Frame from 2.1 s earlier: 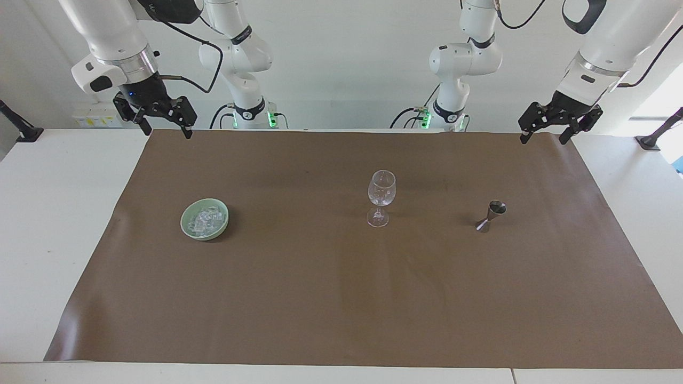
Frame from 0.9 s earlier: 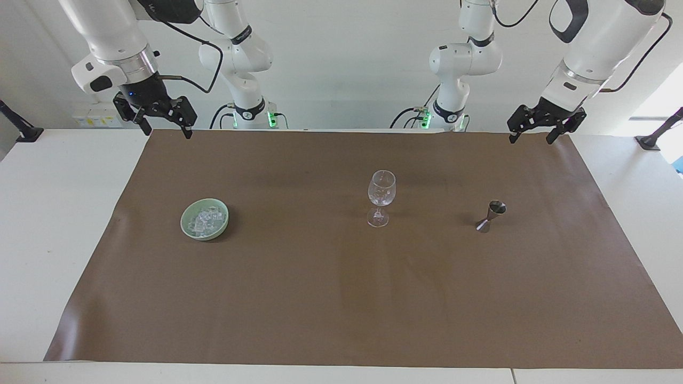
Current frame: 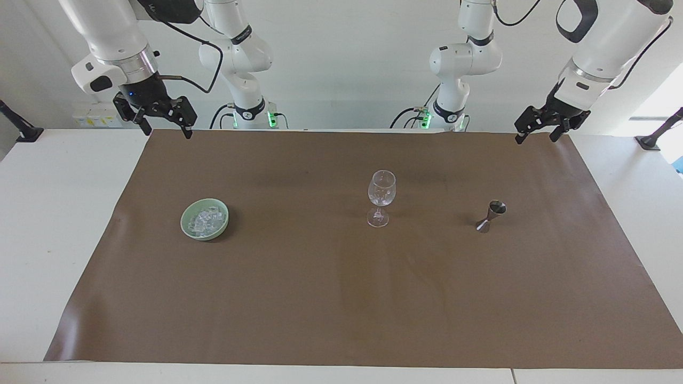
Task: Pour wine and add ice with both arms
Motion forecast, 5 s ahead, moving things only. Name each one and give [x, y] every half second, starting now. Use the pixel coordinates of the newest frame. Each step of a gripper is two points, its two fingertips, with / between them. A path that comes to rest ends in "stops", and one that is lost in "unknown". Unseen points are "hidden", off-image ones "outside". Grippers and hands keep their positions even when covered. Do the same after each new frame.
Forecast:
robot's left gripper: [520, 142]/[551, 139] [522, 142]/[553, 139] [517, 142]/[547, 138] [518, 143]/[541, 137] [523, 155]/[531, 141] [543, 179]/[533, 157] [551, 189]/[533, 166] [553, 207]/[530, 183] [547, 214]/[523, 191] [538, 217]/[515, 194] [530, 222]/[509, 198]

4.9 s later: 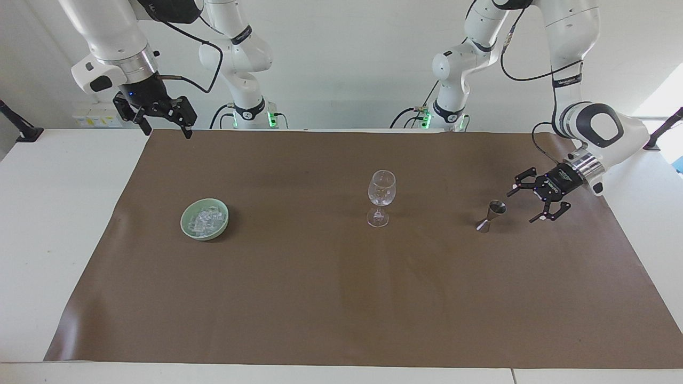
robot's left gripper: [532, 221]/[510, 198] [516, 223]/[497, 201] [503, 227]/[484, 206] [498, 230]/[478, 210] [494, 229]/[478, 214] [490, 228]/[479, 217] [489, 227]/[483, 220] stops

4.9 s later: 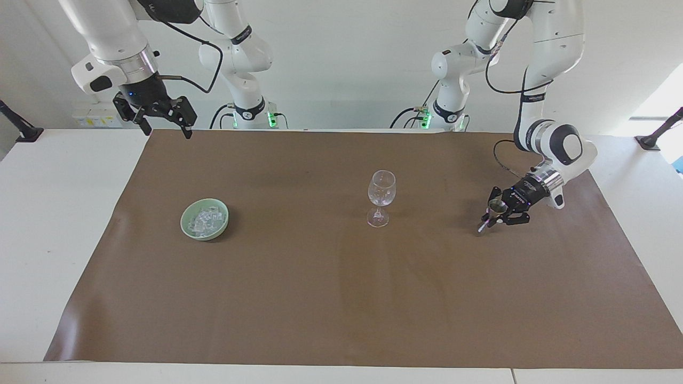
steel jigger: [491, 217] [486, 211] [480, 202] [460, 185] [428, 171] [423, 174] [419, 178] [416, 182] [413, 182] stops
robot's left gripper: [491, 227]/[486, 222] [483, 221]/[478, 216] [475, 208]/[471, 202] [447, 191]/[443, 185] [423, 181]/[420, 175] [419, 187]/[416, 181] [415, 190]/[412, 185] [413, 193]/[410, 188] stops

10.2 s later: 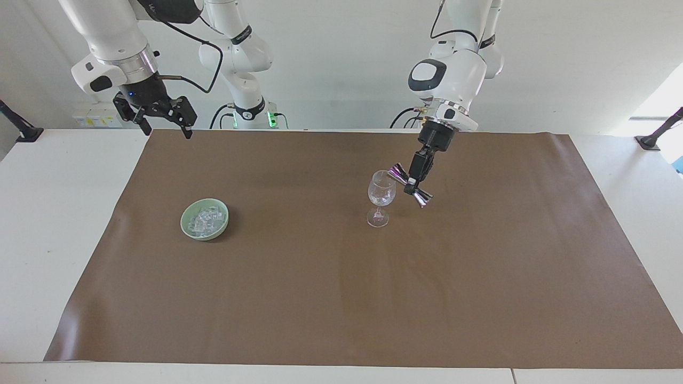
steel jigger: [410, 186] [411, 186] [409, 186] [409, 187] [411, 187] [419, 184] [434, 173] [443, 166] [459, 172] [485, 186] [495, 194]
robot's left gripper: [409, 194]/[410, 194] [410, 194]/[411, 195] [408, 194]/[410, 195] [408, 195]/[410, 196] [411, 196]/[412, 196] [425, 189]/[425, 188] [431, 179]/[430, 175] [441, 174]/[440, 170] [468, 186]/[465, 181] [483, 198]/[479, 193] [498, 210]/[493, 204]
robot's right gripper: [150, 133]/[188, 136] [150, 133]/[188, 136] [150, 137]/[188, 140] [153, 143]/[190, 146] [154, 143]/[191, 145] [151, 147]/[189, 149] [148, 157]/[185, 160] [162, 194]/[196, 196] [174, 208]/[206, 209] [183, 214]/[213, 216] [191, 216]/[215, 217]

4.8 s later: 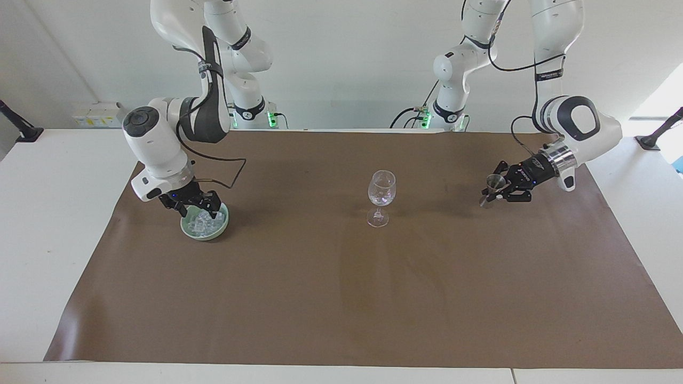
steel jigger: [492, 190] [499, 198] [504, 206] [504, 210] [502, 209] [500, 210] stops
robot's left gripper: [493, 204]/[489, 198] [499, 215]/[495, 210] [503, 221]/[498, 216] [500, 219]/[495, 213] [498, 219]/[494, 213] [497, 220]/[493, 215] [495, 219]/[490, 214] [494, 219]/[489, 214] [499, 223]/[486, 209] [509, 226]/[488, 204] [518, 224]/[497, 203]
robot's right gripper: [188, 215]/[214, 216] [190, 217]/[215, 218] [188, 218]/[211, 219] [195, 219]/[205, 220] [200, 219]/[201, 219] [194, 218]/[207, 218] [191, 213]/[208, 214] stops

